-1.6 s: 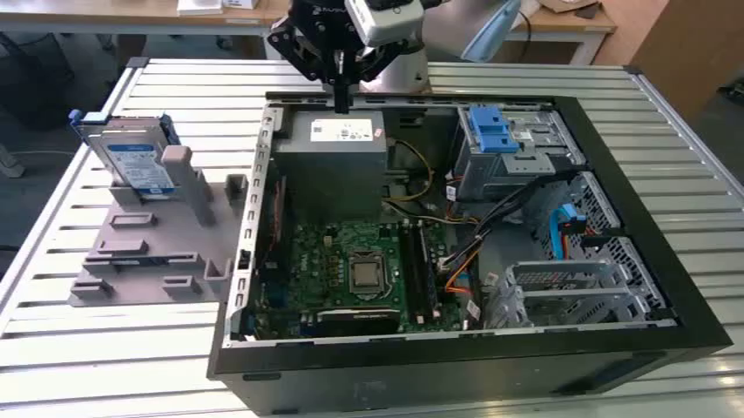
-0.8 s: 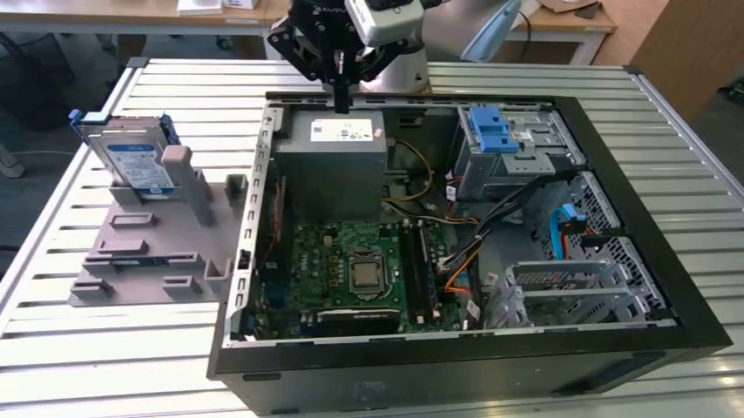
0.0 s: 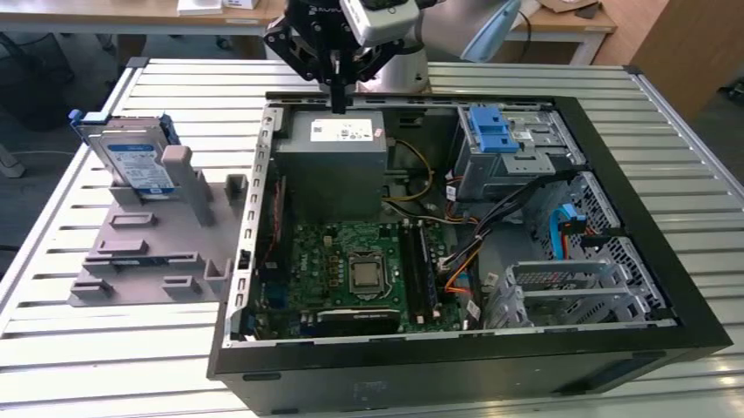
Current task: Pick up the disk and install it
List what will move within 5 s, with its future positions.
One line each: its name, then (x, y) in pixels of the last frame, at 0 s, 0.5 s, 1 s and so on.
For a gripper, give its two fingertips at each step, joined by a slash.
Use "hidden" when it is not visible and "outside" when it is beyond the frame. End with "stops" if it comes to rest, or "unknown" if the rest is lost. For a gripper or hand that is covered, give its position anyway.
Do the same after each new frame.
black robot gripper: (335, 111)/(342, 111) (332, 111)/(339, 111) (329, 111)/(336, 111) (324, 113)/(331, 113) (321, 113)/(328, 113) (317, 113)/(324, 113) (314, 113)/(321, 113) (310, 113)/(317, 113) (306, 113)/(313, 113) (303, 113)/(310, 113) (299, 113)/(306, 113)

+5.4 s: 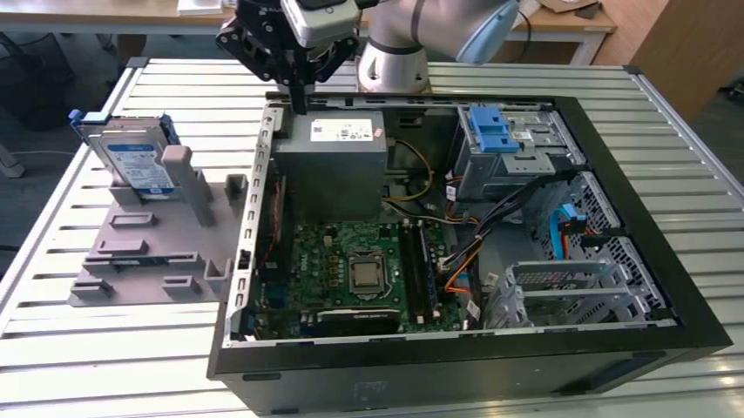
black robot gripper: (296, 113)/(303, 113) (294, 113)/(301, 113) (291, 113)/(298, 113) (289, 114)/(296, 114) (287, 114)/(294, 114) (286, 114)/(293, 114) (284, 114)/(291, 114) (283, 114)/(290, 114) stops

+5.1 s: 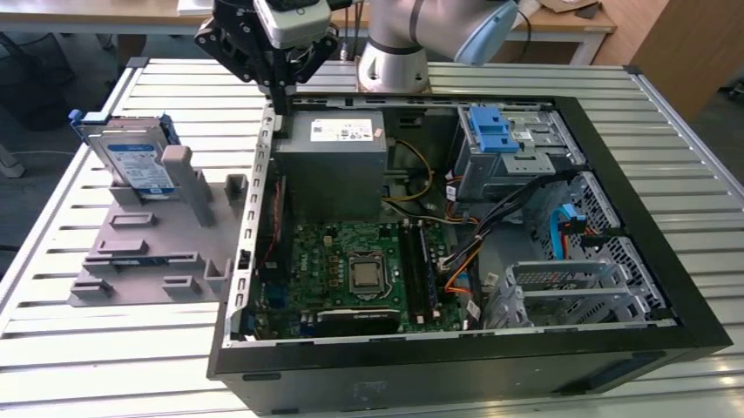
black robot gripper: (278, 114)/(285, 114) (276, 114)/(283, 114) (274, 114)/(281, 114) (271, 114)/(278, 114) (266, 114)/(272, 114) (260, 114)/(267, 114) (254, 113)/(261, 113) (248, 113)/(255, 113) (243, 112)/(250, 112) stops

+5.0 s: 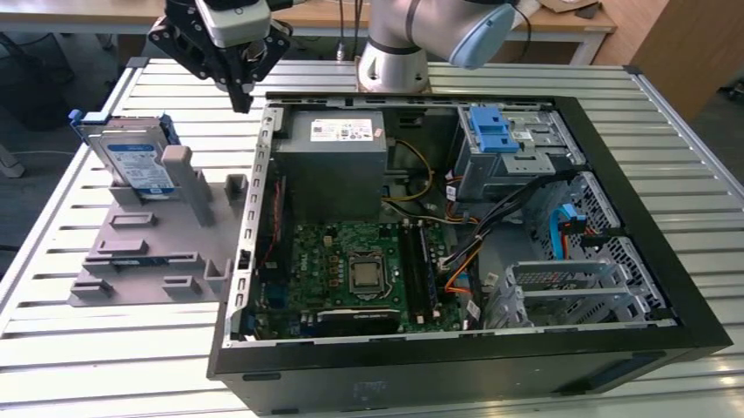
black robot gripper: (238, 111)/(245, 111) (234, 111)/(241, 111) (230, 110)/(237, 110) (225, 108)/(232, 108) (217, 106)/(224, 106) (211, 104)/(218, 105) (208, 104)/(215, 104) (205, 104)/(212, 104) (200, 104)/(207, 104) (195, 102)/(202, 103) (188, 100)/(195, 101)

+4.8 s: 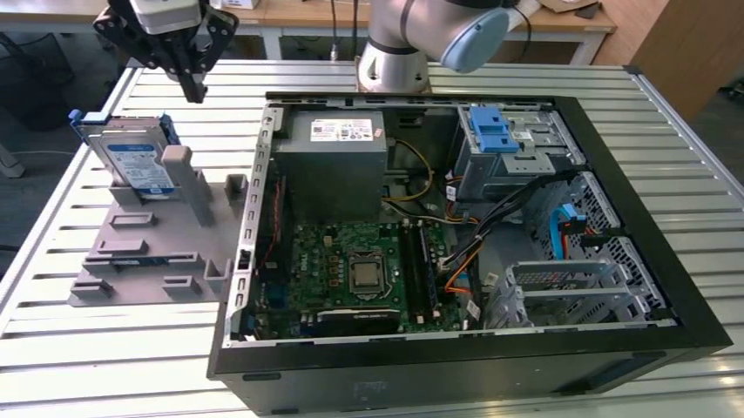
black robot gripper: (192, 101)/(199, 102) (183, 98)/(190, 99) (174, 96)/(181, 97) (167, 95)/(174, 95) (164, 95)/(171, 95) (160, 95)/(167, 95) (154, 93)/(161, 93) (143, 91)/(150, 91) (134, 89)/(141, 90) (126, 88)/(133, 88) (119, 88)/(126, 88)

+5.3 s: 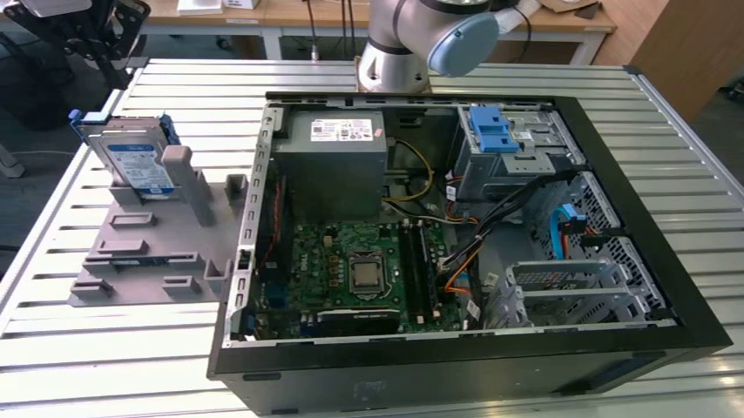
black robot gripper: (115, 87)/(122, 88) (110, 87)/(117, 88) (105, 87)/(112, 87) (100, 86)/(107, 87) (95, 86)/(102, 86) (84, 87)/(90, 87) (73, 88)/(80, 88) (67, 89)/(74, 89) stops

